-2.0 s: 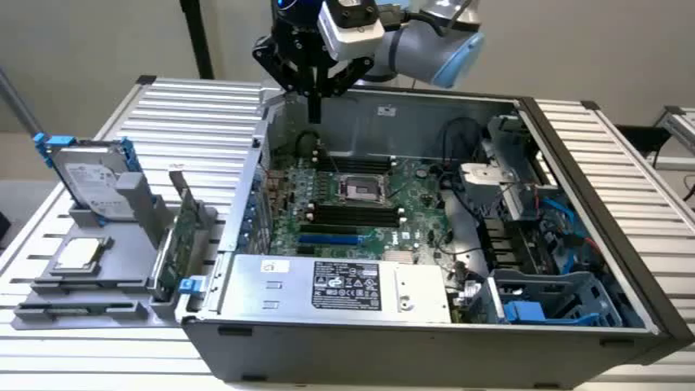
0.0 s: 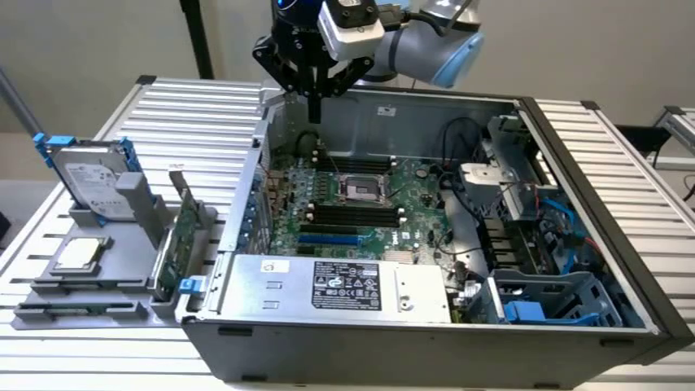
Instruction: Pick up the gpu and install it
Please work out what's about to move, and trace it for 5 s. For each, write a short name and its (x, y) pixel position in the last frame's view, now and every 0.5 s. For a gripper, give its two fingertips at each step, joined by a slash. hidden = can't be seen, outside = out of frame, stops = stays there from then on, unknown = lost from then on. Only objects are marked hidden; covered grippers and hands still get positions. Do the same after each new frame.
gripper: (316, 118)/(315, 118) (304, 118)/(304, 118) (285, 120)/(285, 120) (266, 122)/(265, 122) (251, 124)/(251, 124) (240, 128)/(239, 128) (228, 132)/(228, 132) (217, 137)/(216, 137) (200, 142)/(199, 142) (179, 148)/(178, 148) (162, 157)/(161, 157)

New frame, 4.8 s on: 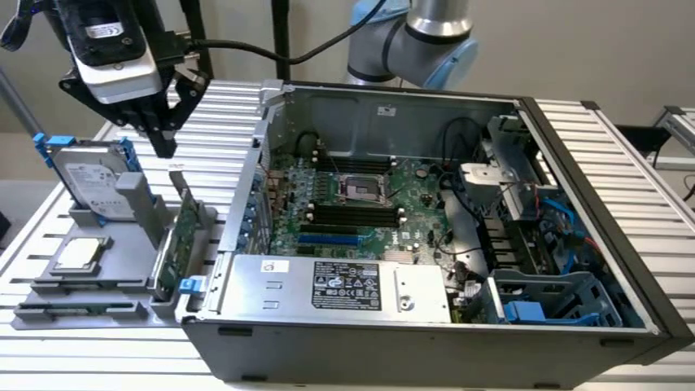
gripper: (169, 153)/(168, 153) (151, 163)/(150, 163) (145, 165)/(144, 165) (145, 165)/(144, 165) (145, 165)/(144, 165) (151, 165)/(138, 165) (159, 165)/(128, 164) (165, 166)/(119, 163) (164, 171)/(119, 169) (162, 177)/(117, 175) (164, 183)/(120, 181)

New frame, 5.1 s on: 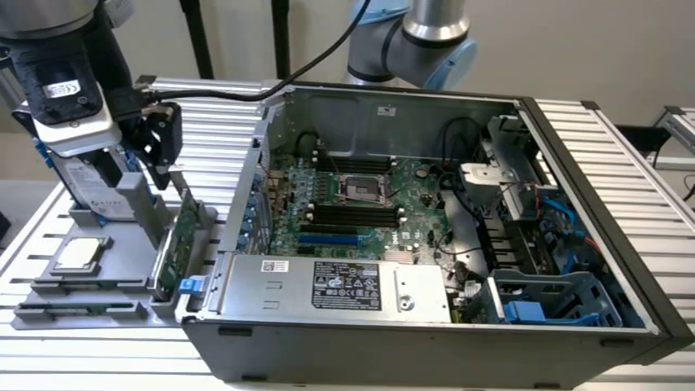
gripper: (165, 185)/(121, 182) (167, 190)/(124, 188) (169, 196)/(127, 194) (172, 201)/(130, 199) (174, 206)/(133, 204) (176, 211)/(135, 209) (178, 216)/(138, 214) (180, 221)/(141, 219) (182, 226)/(143, 224) (183, 230)/(144, 228) (183, 234)/(146, 232)

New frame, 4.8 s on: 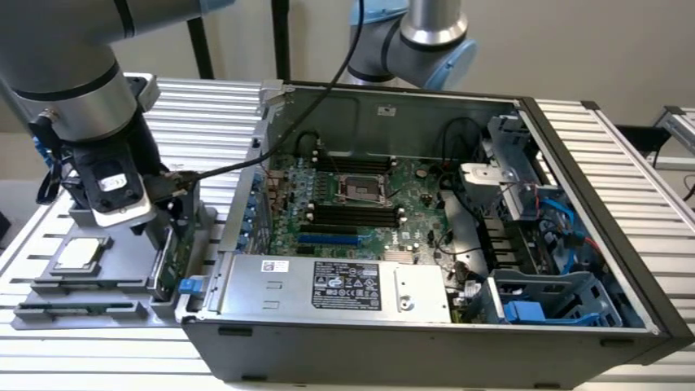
gripper: (183, 233)/(145, 231) (184, 237)/(147, 235) (186, 240)/(150, 238) (190, 241)/(153, 240) (189, 241)/(154, 240) (189, 241)/(154, 240) (187, 242)/(157, 241) (184, 242)/(161, 241) (181, 242)/(163, 242) stops

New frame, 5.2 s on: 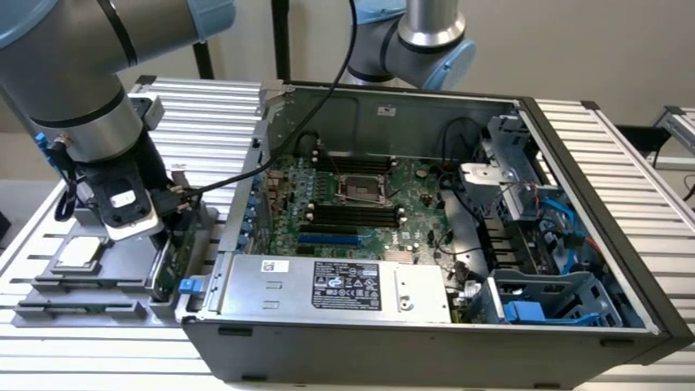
green graphics card: (177, 242) (177, 242) (177, 242) (175, 239) (172, 234) (169, 229) (166, 224) (161, 214) (157, 203) (152, 193) (148, 180)
gripper: (180, 242)/(168, 242) (180, 242)/(168, 242) (180, 242)/(168, 242) (180, 241)/(167, 240) (178, 236)/(165, 236) (175, 229)/(163, 229) (172, 220)/(159, 220) (167, 209)/(154, 209) (162, 197)/(148, 196) (157, 183)/(143, 183) (154, 168)/(139, 168)

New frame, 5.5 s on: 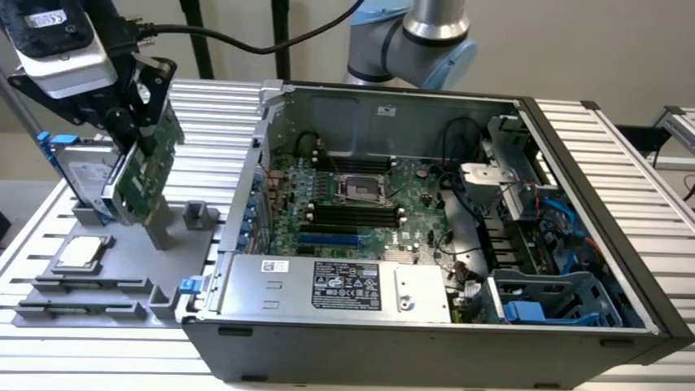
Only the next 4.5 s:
green graphics card: (144, 166) (150, 153) (162, 137) (178, 118) (199, 114) (219, 110) (242, 112) (264, 114) (287, 116) (314, 119)
gripper: (151, 151)/(135, 152) (157, 134)/(140, 135) (170, 116)/(153, 116) (187, 96)/(168, 97) (206, 86)/(187, 86) (228, 84)/(209, 84) (250, 85)/(231, 84) (273, 86)/(254, 85) (297, 88)/(279, 88) (321, 95)/(302, 94)

